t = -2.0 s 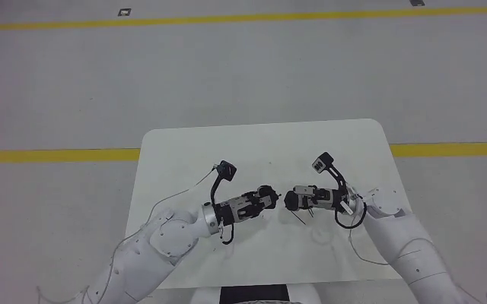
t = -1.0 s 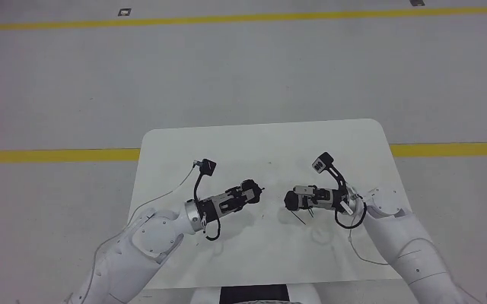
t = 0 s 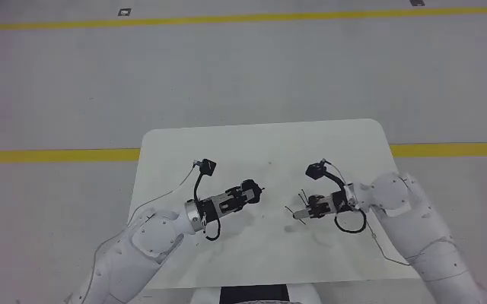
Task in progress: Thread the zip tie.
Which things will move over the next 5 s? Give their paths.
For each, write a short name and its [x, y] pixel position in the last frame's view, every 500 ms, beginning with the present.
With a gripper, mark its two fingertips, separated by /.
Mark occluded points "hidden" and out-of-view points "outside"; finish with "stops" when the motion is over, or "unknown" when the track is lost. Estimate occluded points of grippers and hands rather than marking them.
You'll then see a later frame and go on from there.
robot's right gripper: [294, 217]/[312, 206] [289, 218]/[312, 197] [288, 218]/[311, 198] [292, 217]/[310, 200] [297, 212]/[305, 204] [299, 208]/[305, 204] [300, 207]/[306, 203] [300, 208]/[306, 204] [303, 206]/[303, 206] [303, 206]/[303, 206] [302, 202]/[303, 202]

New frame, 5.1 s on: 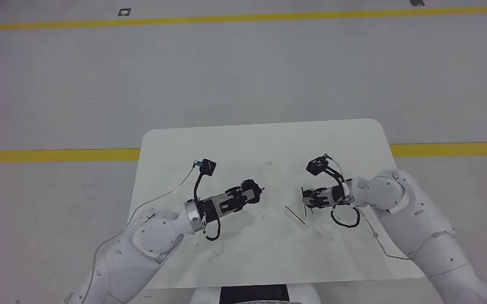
black zip tie: [304, 201] [304, 201] [301, 193] [295, 171] [291, 166] [291, 168] [291, 169] [289, 169] [281, 177] stops
robot's right gripper: [303, 201]/[303, 201] [302, 202]/[302, 202] [300, 194]/[300, 194] [292, 166]/[292, 166] [290, 163]/[290, 163] [288, 167]/[288, 167] [290, 169]/[290, 168] [289, 169]/[290, 169] [281, 177]/[281, 176] stops

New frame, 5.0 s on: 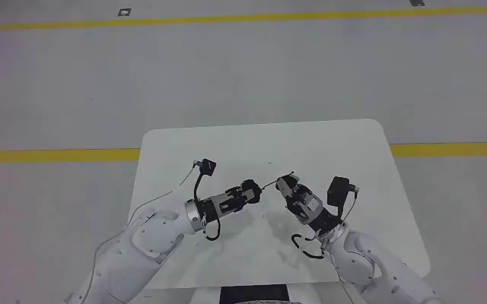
black zip tie: [279, 179] [280, 180] [277, 182] [275, 183] [274, 183] stops
robot's right gripper: [278, 179]/[278, 178] [279, 180]/[279, 179] [277, 182]/[277, 181] [275, 182]/[276, 181] [272, 183]/[272, 183] [273, 184]/[273, 184] [272, 184]/[272, 183] [270, 185]/[270, 185] [269, 185]/[269, 185] [268, 185]/[269, 185] [266, 187]/[266, 187]

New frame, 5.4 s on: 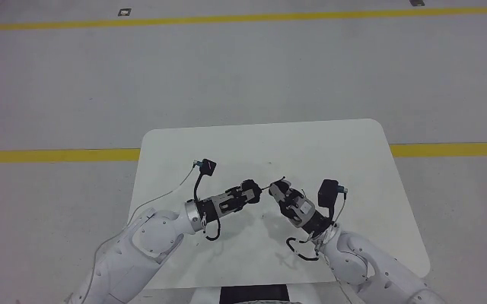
black zip tie: [251, 193] [251, 193] [251, 193] [250, 188] [249, 182] [248, 182] [253, 184] [261, 182] stops
black zip tie: [270, 185] [275, 188] [275, 188] [272, 179] [267, 169] [266, 169] [270, 170] [276, 166] stops
robot's left gripper: [261, 187]/[261, 187] [261, 187]/[261, 187] [261, 187]/[261, 187] [262, 180]/[262, 180] [255, 174]/[255, 174] [255, 174]/[255, 174] [260, 177]/[260, 177] [268, 175]/[268, 175] stops
robot's right gripper: [270, 185]/[270, 184] [271, 197]/[289, 175] [304, 186]/[326, 163] [304, 186]/[326, 163] [304, 186]/[326, 163] [285, 212]/[322, 170] [279, 215]/[317, 171] [273, 212]/[315, 169] [271, 207]/[317, 166] [262, 201]/[307, 162] [269, 187]/[291, 168]

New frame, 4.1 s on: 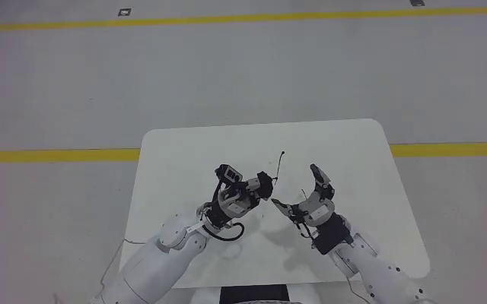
black zip tie: [279, 167] [279, 167] [279, 167] [278, 168] [278, 168] [277, 168] [277, 170] [277, 174] [278, 178] [275, 183] [274, 186]
robot's right gripper: [271, 204]/[317, 163] [262, 198]/[303, 162] [269, 187]/[289, 169] [272, 183]/[286, 172] [268, 188]/[285, 174] [269, 187]/[283, 174] [273, 182]/[279, 177] [277, 179]/[277, 178] [277, 180]/[277, 180] [272, 184]/[273, 184] [269, 187]/[270, 187]

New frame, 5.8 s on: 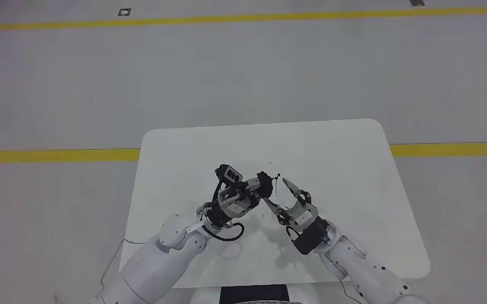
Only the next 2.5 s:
robot's right gripper: [264, 199]/[284, 178] [263, 194]/[282, 175] [272, 184]/[273, 184] [272, 186]/[273, 186] [282, 185]/[284, 183] [302, 191]/[345, 157]

